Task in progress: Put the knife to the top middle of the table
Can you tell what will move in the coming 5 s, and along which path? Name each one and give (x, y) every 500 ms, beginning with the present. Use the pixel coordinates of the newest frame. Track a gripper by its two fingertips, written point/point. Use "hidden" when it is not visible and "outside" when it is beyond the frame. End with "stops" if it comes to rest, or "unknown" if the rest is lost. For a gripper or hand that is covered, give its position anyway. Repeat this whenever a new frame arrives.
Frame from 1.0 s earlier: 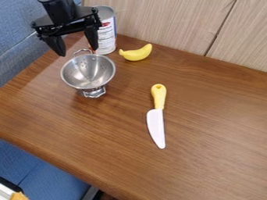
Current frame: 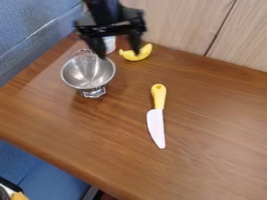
toy knife with yellow handle: (157, 116) (157, 116) (157, 116) (158, 115) (154, 117) (148, 116) (172, 92) (205, 81) (213, 83) (215, 87) (215, 88)
black robot gripper: (103, 58)/(137, 55) (131, 79)/(165, 79) (142, 97)/(176, 98) (150, 99)/(174, 101) (150, 103)/(168, 105) (145, 102)/(164, 103) (168, 79)/(188, 80) (200, 71)/(219, 71) (205, 72)/(228, 73) (203, 77)/(231, 78) (201, 72)/(232, 73)

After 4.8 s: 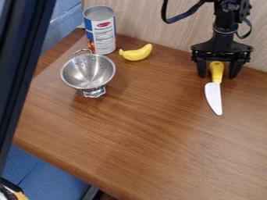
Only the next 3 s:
black robot gripper: (203, 78)/(232, 79) (198, 65)/(232, 65) (194, 55)/(228, 54) (189, 45)/(224, 42) (188, 43)/(223, 40) stops

